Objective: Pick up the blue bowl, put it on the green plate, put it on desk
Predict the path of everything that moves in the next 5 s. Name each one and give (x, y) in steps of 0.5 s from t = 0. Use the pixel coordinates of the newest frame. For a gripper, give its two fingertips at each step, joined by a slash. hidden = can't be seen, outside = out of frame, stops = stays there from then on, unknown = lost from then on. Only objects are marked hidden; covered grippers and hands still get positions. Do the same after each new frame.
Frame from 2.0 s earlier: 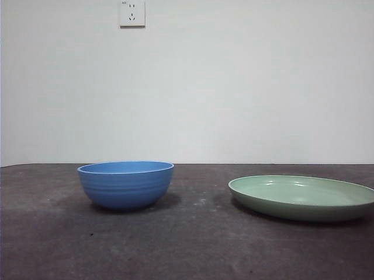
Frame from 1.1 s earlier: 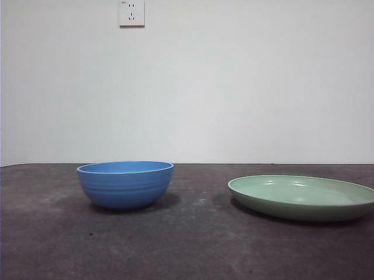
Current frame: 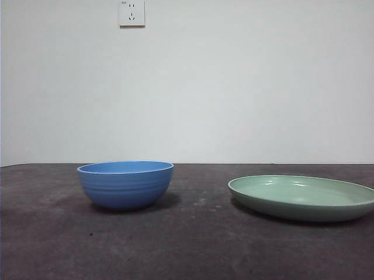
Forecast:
blue bowl: (125, 185) (125, 185) (125, 185) (125, 185) (125, 185) (125, 185) (125, 185) (125, 185) (124, 185) (124, 184) (134, 171)
left gripper: outside (3, 18)/(8, 13) (2, 22)/(11, 8) outside (14, 61)/(54, 17) (45, 80)/(88, 54) (64, 129)/(107, 117) (72, 173)/(113, 165) (74, 181)/(102, 177) (82, 177)/(92, 176) (92, 161)/(103, 163)

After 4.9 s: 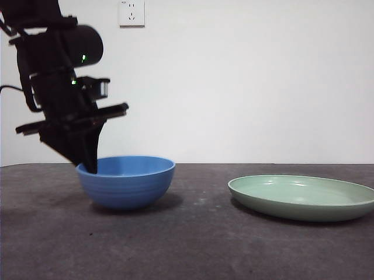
blue bowl: (126, 183) (167, 126) (223, 115) (271, 145) (288, 167) (293, 177) (297, 180) stops
left gripper: (84, 172)/(95, 174) (123, 120)/(133, 119) (176, 114)/(186, 111) (224, 143)/(232, 140) (241, 162)/(249, 161) (245, 174)/(253, 172) (242, 176)/(260, 171) (236, 154)/(260, 149) (213, 64)/(236, 52) outside (116, 6)/(126, 0)

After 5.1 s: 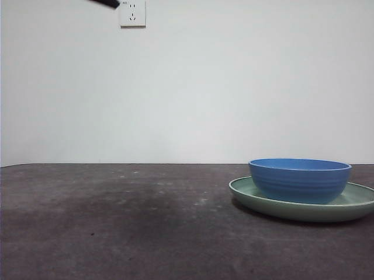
blue bowl: (299, 182) (299, 182) (299, 182) (299, 182) (299, 182) (299, 182) (298, 181) (287, 163) (247, 119) (188, 145) (183, 180)
green plate: (303, 198) (303, 198) (303, 198) (303, 198) (303, 198) (303, 198) (303, 197) (292, 181) (249, 136) (191, 161) (186, 197)
left gripper: (116, 6)/(126, 0) (99, 29)/(102, 24) (99, 29)/(102, 24) (99, 29)/(102, 24) (99, 29)/(102, 24) (99, 29)/(102, 24) (99, 29)/(102, 24) (99, 29)/(102, 24) (99, 29)/(102, 24) (98, 29)/(101, 24) (96, 32)/(99, 26)
right gripper: outside outside outside outside (370, 135)/(373, 143) (354, 180)/(373, 186) (357, 194)/(371, 195) (345, 172)/(354, 172) (302, 132)/(310, 132) (245, 153)/(253, 153) (242, 186)/(252, 186)

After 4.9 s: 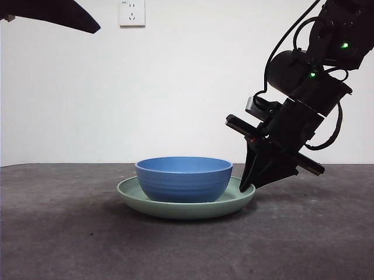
left gripper: (96, 32)/(99, 26) (95, 32)/(99, 26) (95, 32)/(99, 26) (95, 32)/(99, 26) (95, 32)/(99, 26) (95, 32)/(99, 26) (99, 20)/(104, 13) (101, 15)/(106, 7) (101, 15)/(106, 7) outside outside
right gripper: (241, 190)/(250, 190) (249, 151)/(270, 158) (284, 37)/(304, 52) (325, 3)/(344, 9) outside outside outside outside outside outside outside

